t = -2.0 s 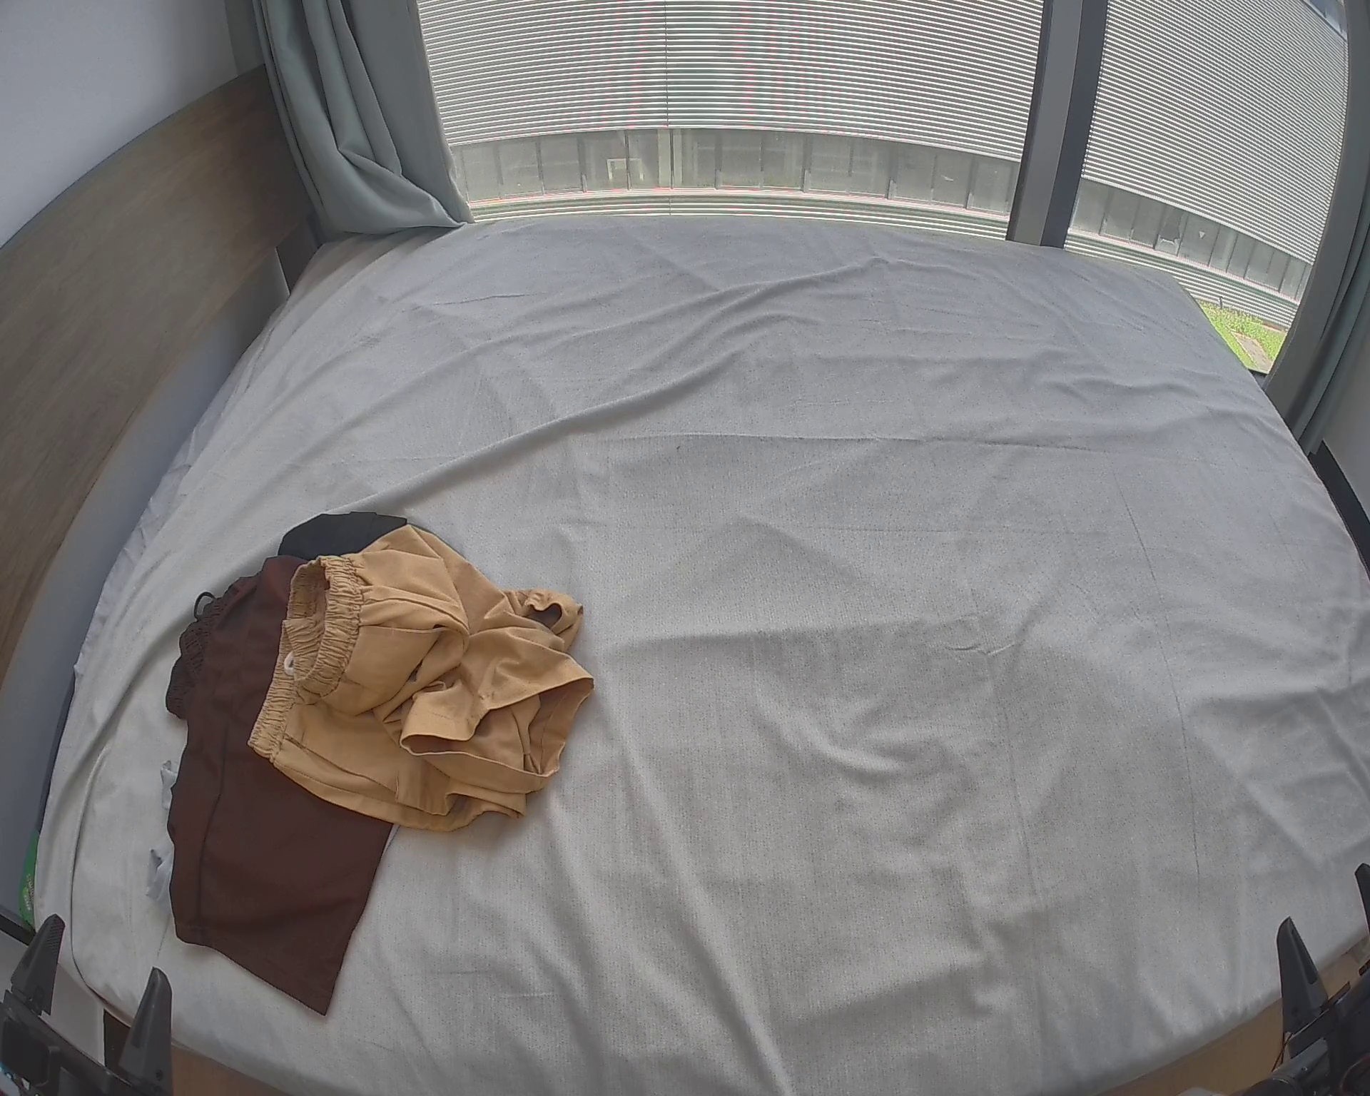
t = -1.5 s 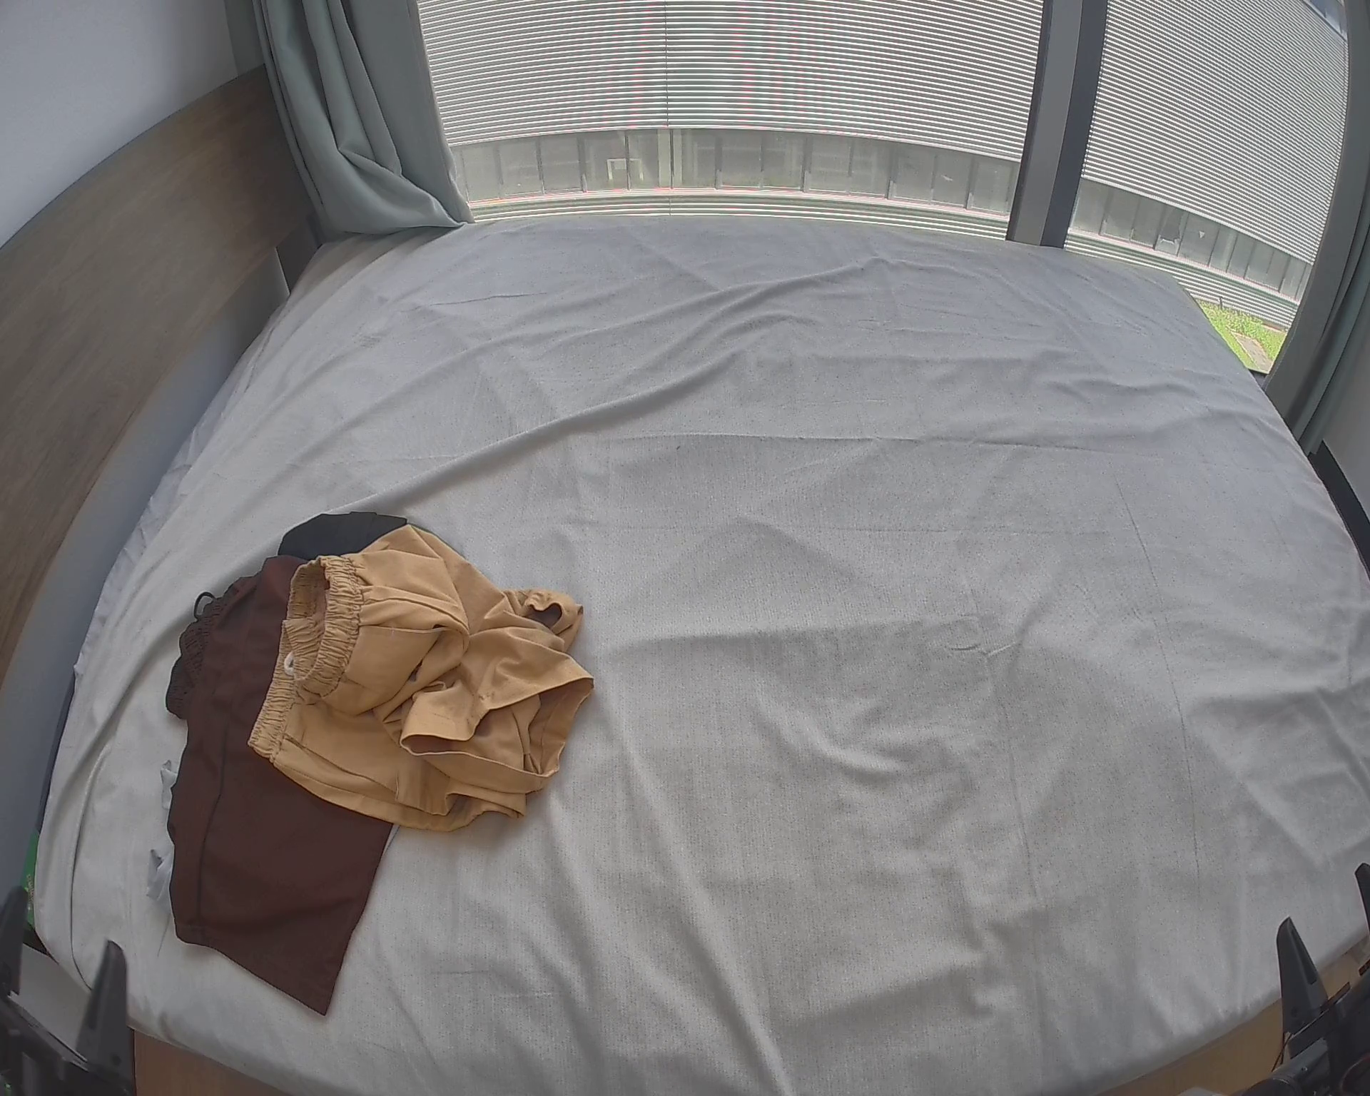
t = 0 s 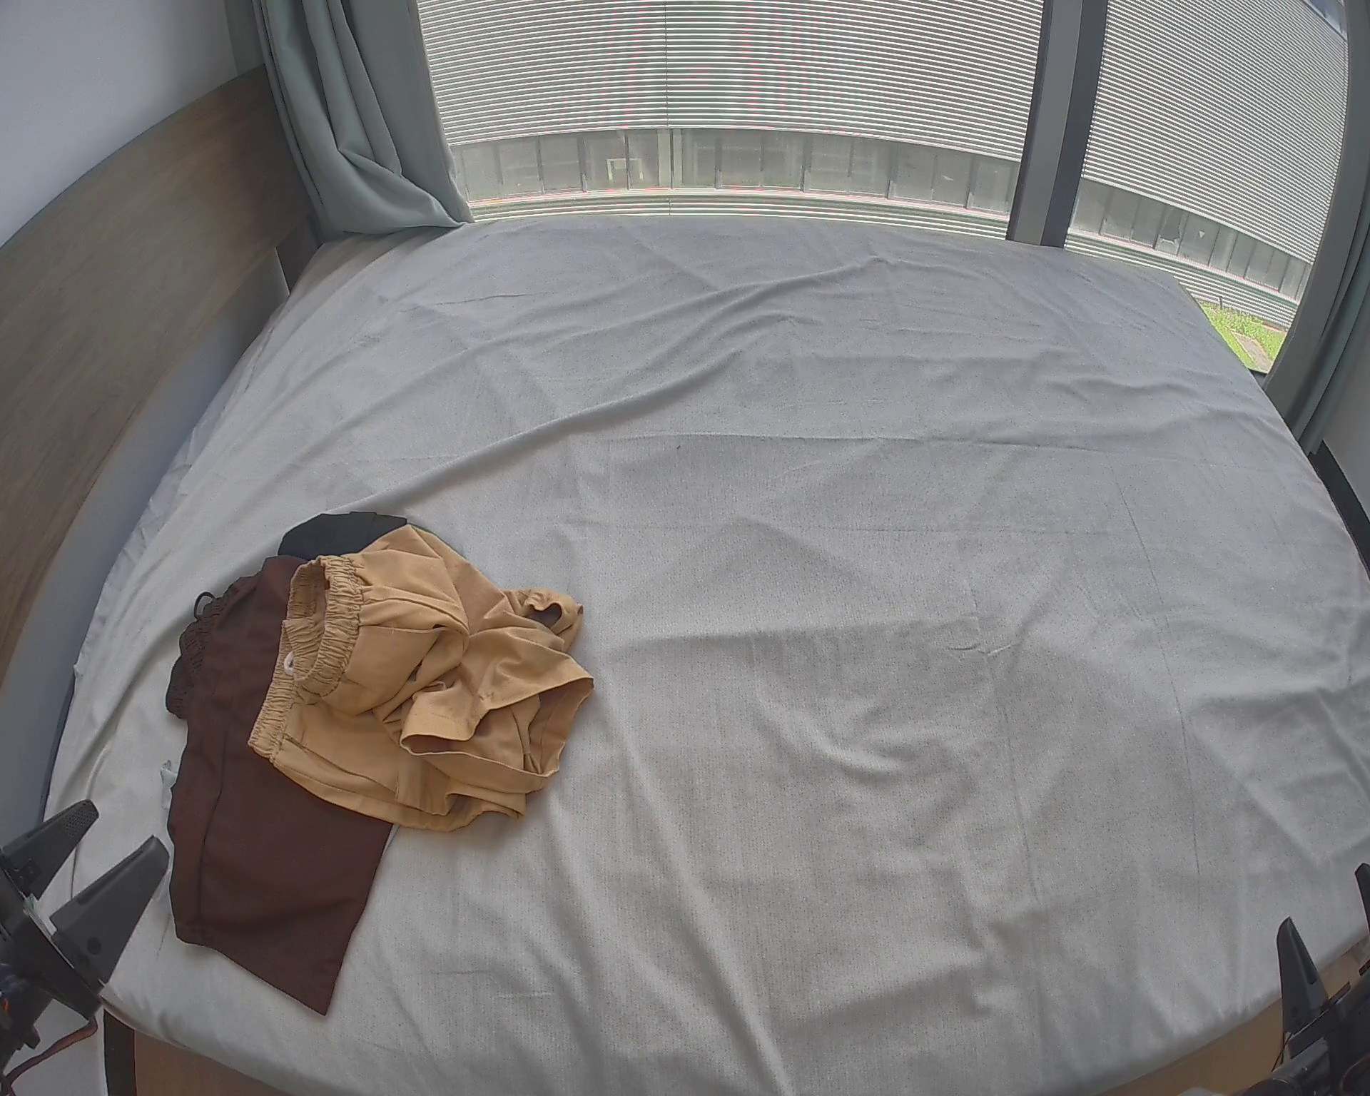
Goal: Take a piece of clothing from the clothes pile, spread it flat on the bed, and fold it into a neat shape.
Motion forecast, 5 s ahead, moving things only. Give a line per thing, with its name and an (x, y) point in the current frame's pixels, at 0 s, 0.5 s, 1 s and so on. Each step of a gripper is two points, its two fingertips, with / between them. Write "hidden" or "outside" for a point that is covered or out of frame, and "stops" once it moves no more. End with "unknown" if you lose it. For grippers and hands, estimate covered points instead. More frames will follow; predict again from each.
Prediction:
robot's left gripper: (95, 808)/(159, 847) (120, 744)/(188, 767) (158, 677)/(219, 685) (186, 627)/(244, 621) (225, 621)/(286, 611) (264, 614)/(327, 608) (297, 610)/(358, 600) (328, 612)/(389, 604) (358, 621)/(421, 615) (375, 622)/(413, 619) (388, 635)/(391, 634)

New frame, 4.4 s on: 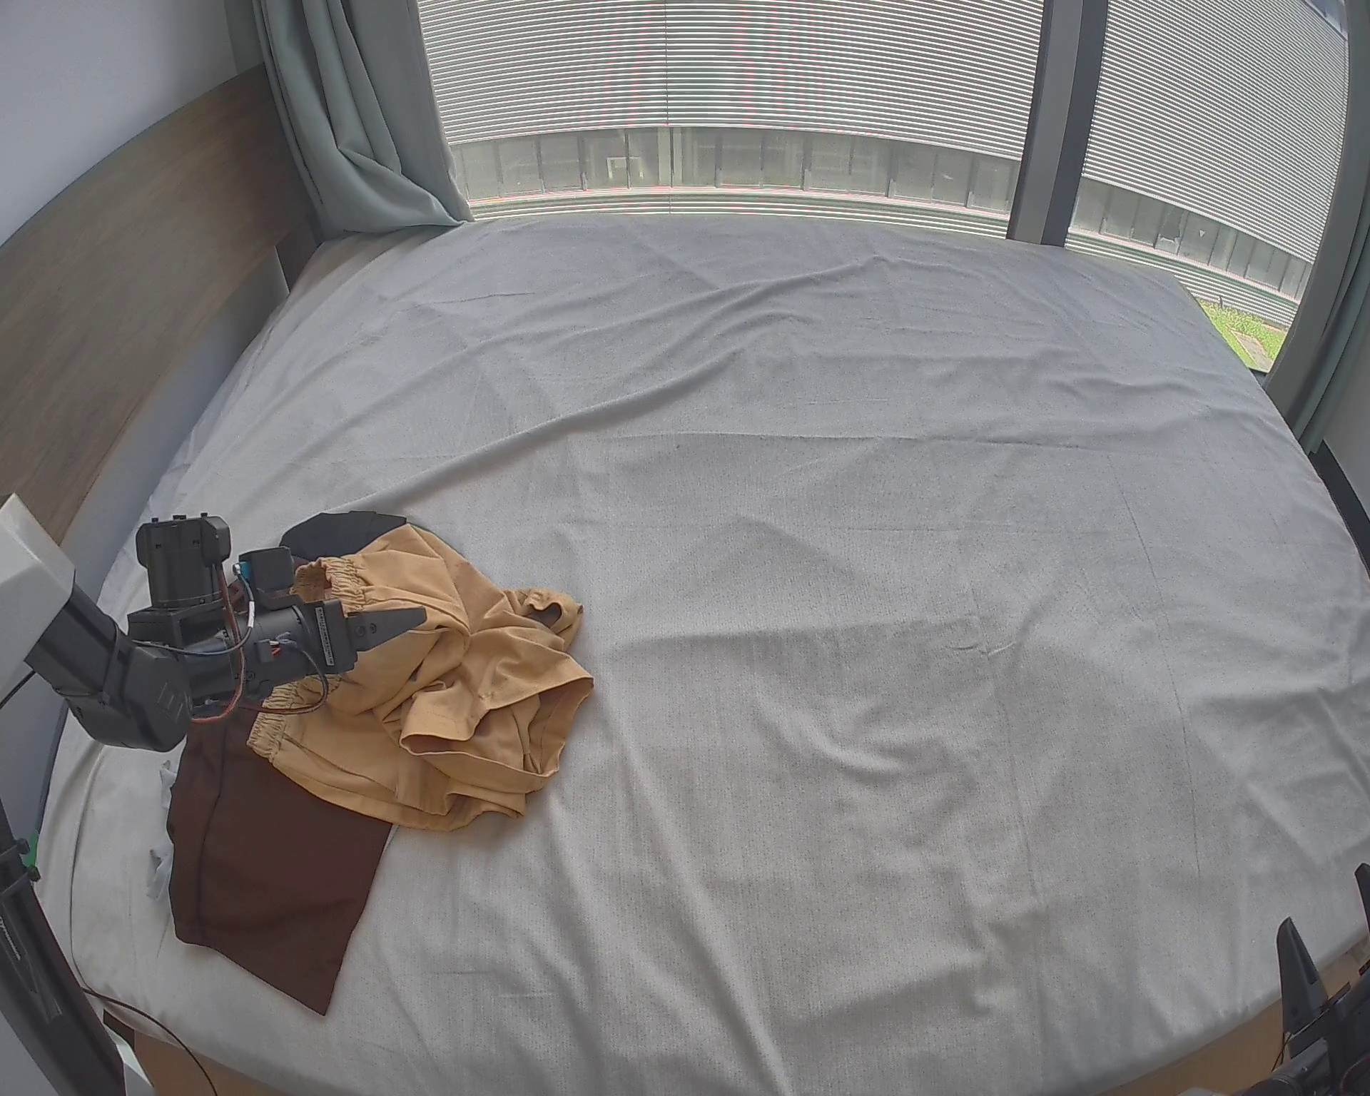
tan drawstring shorts: (420, 685) (422, 685) (424, 684) (426, 683) (426, 679) (428, 675) (449, 672) (487, 666) (552, 658) (627, 662) (723, 684)
robot's left gripper: (367, 623)/(423, 618) (389, 630)/(393, 629) (373, 634)/(376, 633) (355, 619)/(359, 618) (359, 604)/(362, 601) (356, 578)/(358, 575) (376, 511)/(378, 506) (428, 512)/(430, 507) (523, 481)/(525, 474) (658, 445)/(660, 438) (844, 469)/(848, 462)

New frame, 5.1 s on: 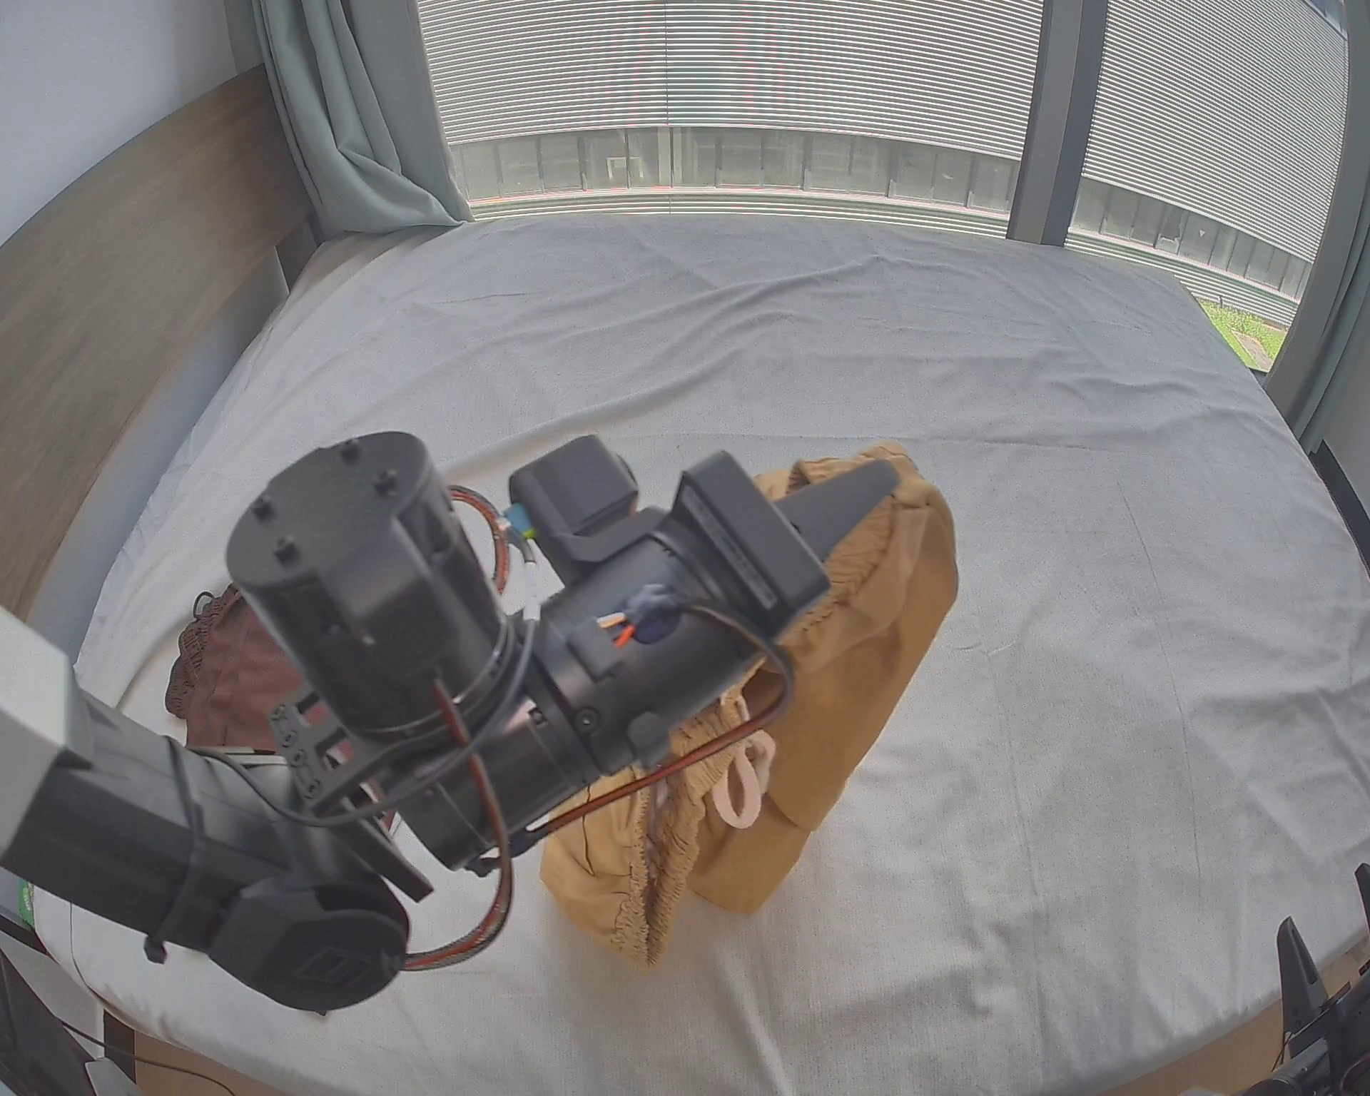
tan drawstring shorts: (743, 689) (914, 676) (1063, 663) (855, 745) (749, 794) (725, 809) (710, 821) (697, 828) stops
robot's left gripper: (884, 483)/(889, 476) (1060, 500)/(1066, 493) (1116, 284)/(1120, 272) (835, 514)/(840, 508) (681, 597)/(684, 594) (598, 626)/(602, 624) (511, 660)/(515, 659) (457, 699)/(461, 700) (446, 725)/(451, 726) stops
robot's right gripper: (1288, 920)/(1360, 867) (1288, 920)/(1360, 867) (1288, 920)/(1360, 867) (1288, 920)/(1360, 867) (1288, 920)/(1360, 867) (1288, 920)/(1360, 867) (1287, 920)/(1360, 867) (1286, 921)/(1359, 868) (1286, 921)/(1359, 868) (1305, 907)/outside outside

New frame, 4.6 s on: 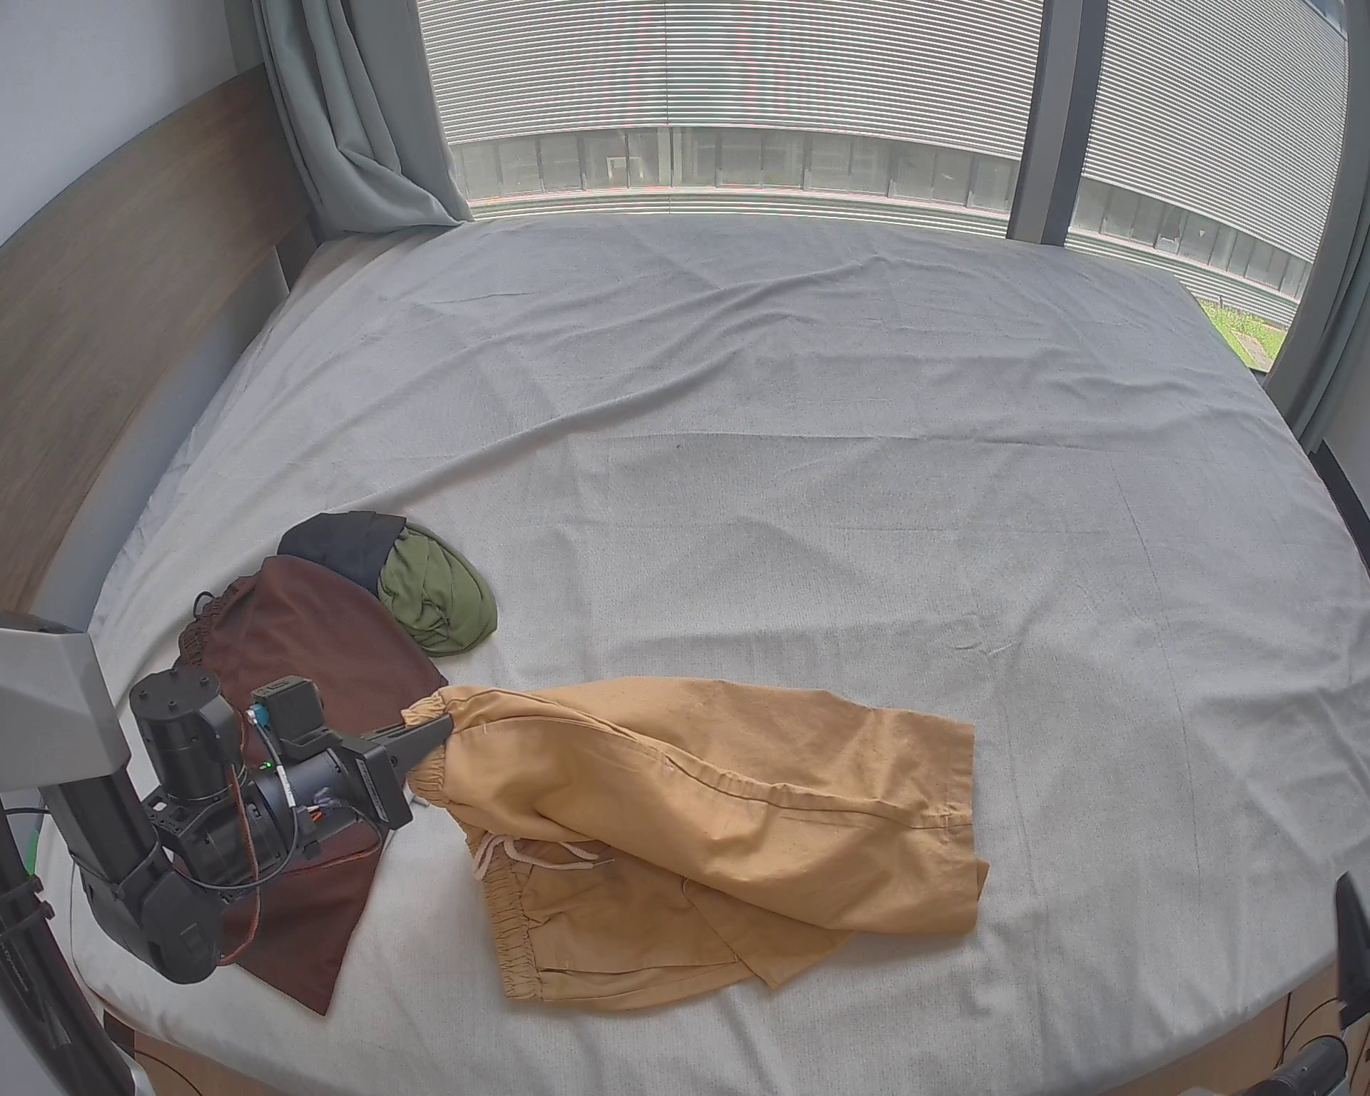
robot's right gripper: (1343, 876)/outside (1365, 736)/outside (1283, 719)/(1345, 685) (1222, 701)/(1290, 672) (1156, 727)/(1223, 697) (1092, 747)/(1146, 732) (1051, 735)/(1104, 727) (1011, 754)/(1065, 752) (976, 777)/(1030, 778) (944, 781)/(996, 786) (920, 809)/(973, 815)

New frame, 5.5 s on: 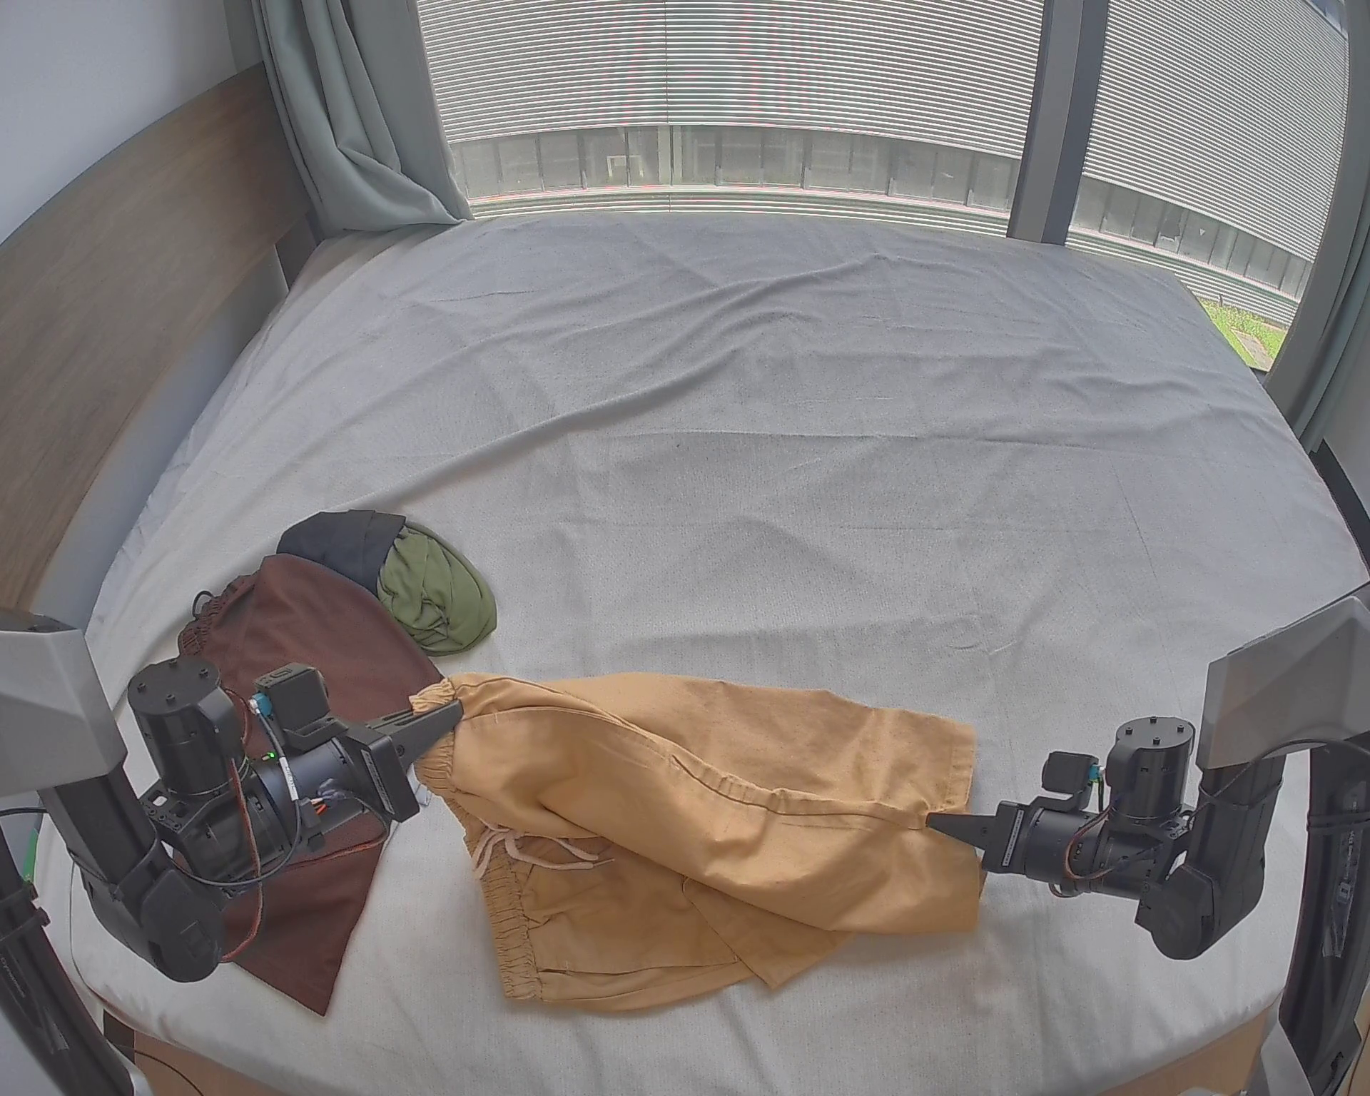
tan drawstring shorts: (691, 831) (696, 828) (700, 826) (697, 827) (695, 828) (693, 828) (692, 823) (684, 804) (676, 785) (674, 766) (676, 753)
robot's left gripper: (455, 709)/(459, 710) (450, 703)/(454, 704) (450, 703)/(454, 704) (449, 701)/(454, 702) (450, 702)/(455, 703) (452, 702)/(457, 703) (452, 700)/(457, 701) (454, 648)/(458, 649) (450, 604)/(454, 605) (444, 571)/(448, 572) (436, 561)/(440, 563)
robot's right gripper: (930, 814)/(941, 816) (951, 809)/(953, 810) (972, 812)/(974, 812) (941, 820)/(973, 811) (904, 835)/(939, 824) (882, 841)/(918, 827) (901, 823)/(903, 822) (920, 779)/(922, 778) (933, 743)/(934, 742) (945, 718)/(946, 717) (962, 696)/(963, 694)

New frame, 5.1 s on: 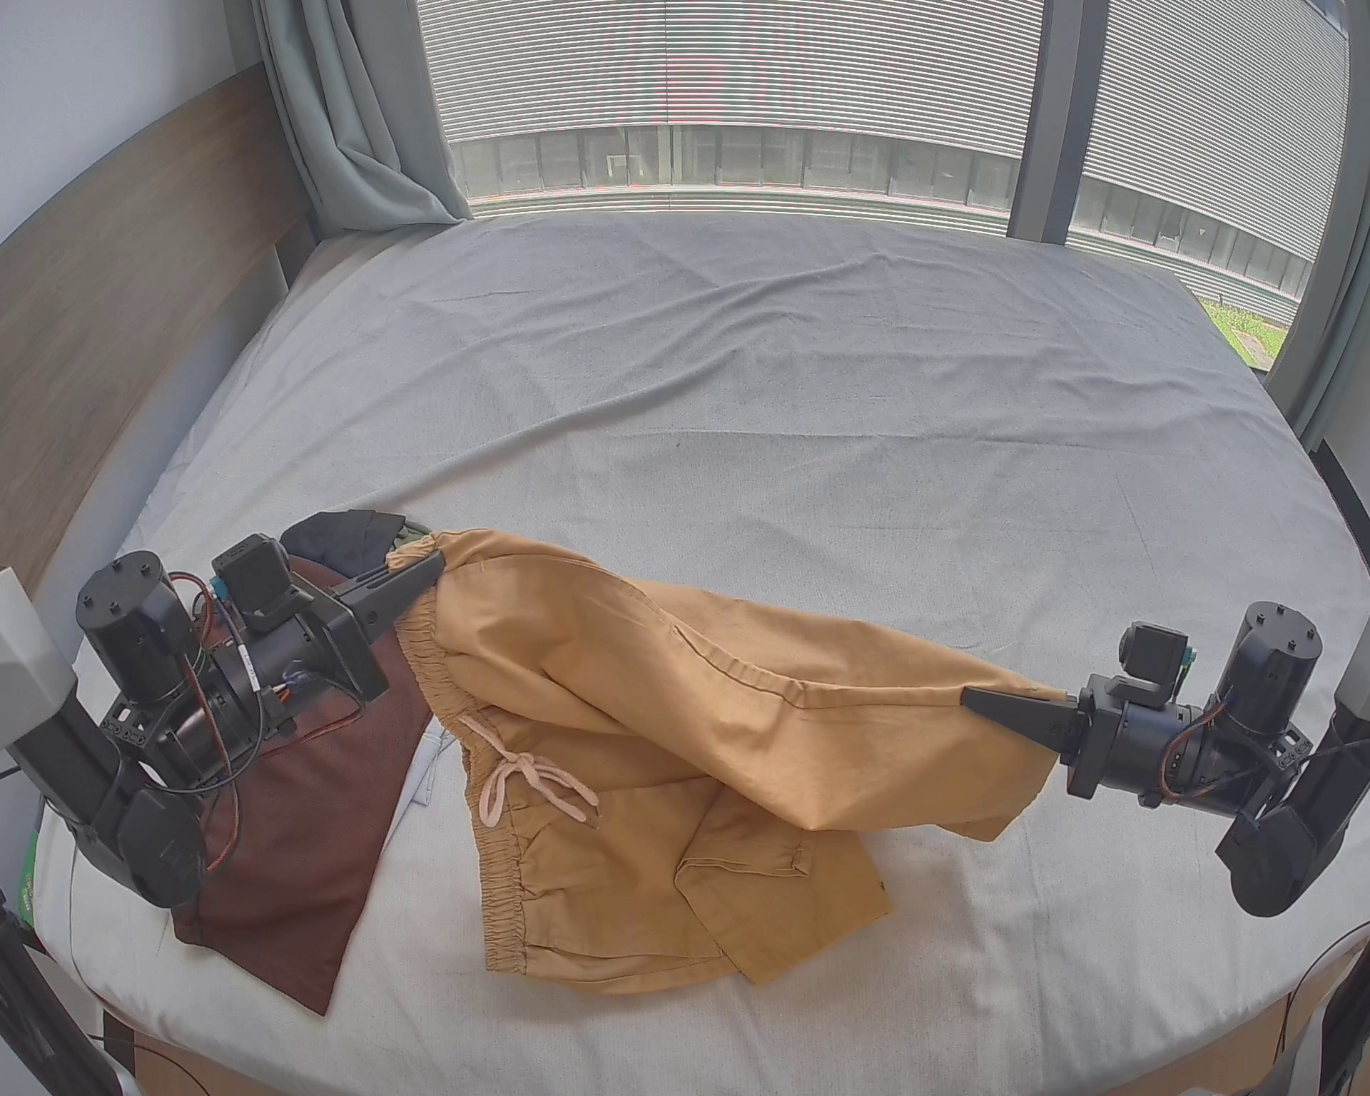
tan drawstring shorts: (677, 751) (684, 741) (691, 732) (699, 724) (706, 718) (710, 712) (708, 707) (704, 709) (704, 702) (704, 695) (704, 689)
robot's left gripper: (434, 560)/(438, 561) (422, 554)/(426, 556) (421, 553)/(425, 555) (418, 554)/(422, 556) (410, 558)/(414, 559) (410, 562)/(414, 563) (404, 560)/(408, 560) (405, 571)/(409, 572) (406, 562)/(409, 562) (420, 551)/(424, 551) (432, 547)/(435, 546)
robot's right gripper: (965, 691)/(967, 690) (992, 655)/(993, 654) (1008, 634)/(1009, 633) (1027, 607)/(1028, 606) (1049, 582)/(1050, 582) (1046, 580)/(1047, 580) (1036, 547)/(1037, 547) (1026, 545)/(1027, 544) (1001, 521)/(1002, 521) (976, 508)/(977, 508) (960, 475)/(961, 475)

